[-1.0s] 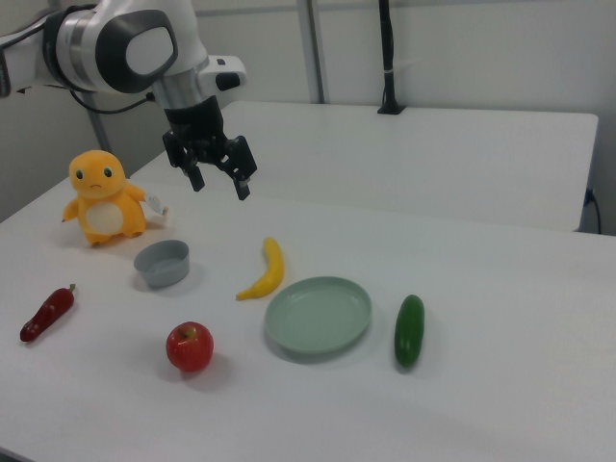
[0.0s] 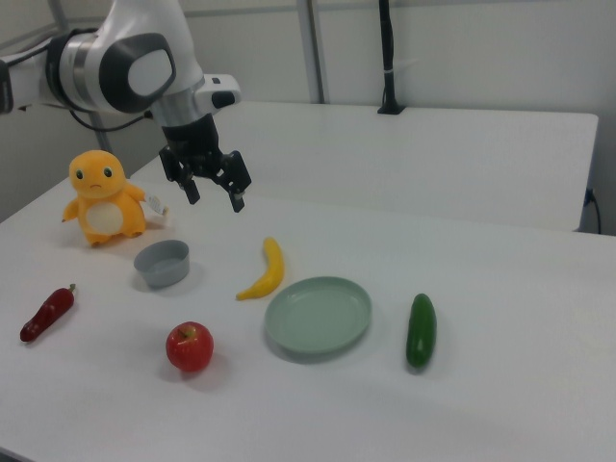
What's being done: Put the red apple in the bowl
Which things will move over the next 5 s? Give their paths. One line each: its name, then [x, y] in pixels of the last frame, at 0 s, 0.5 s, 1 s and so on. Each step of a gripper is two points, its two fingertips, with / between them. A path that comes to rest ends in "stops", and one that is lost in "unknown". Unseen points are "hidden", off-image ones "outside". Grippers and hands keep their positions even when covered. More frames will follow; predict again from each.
red apple: [190, 346] [190, 346] [190, 346] [190, 346] [190, 346] [192, 346] [188, 324] [175, 273] [165, 244] [161, 245] [166, 252]
gripper: [240, 209]/[199, 203] [197, 259]/[155, 251] [190, 315]/[147, 306] [201, 332]/[158, 324] [207, 346]/[164, 340] [209, 345]/[177, 341] [215, 324]/[183, 320] [202, 267]/[176, 259] [177, 248]/[154, 238] [167, 247]/[145, 237] [165, 251]/[135, 238]

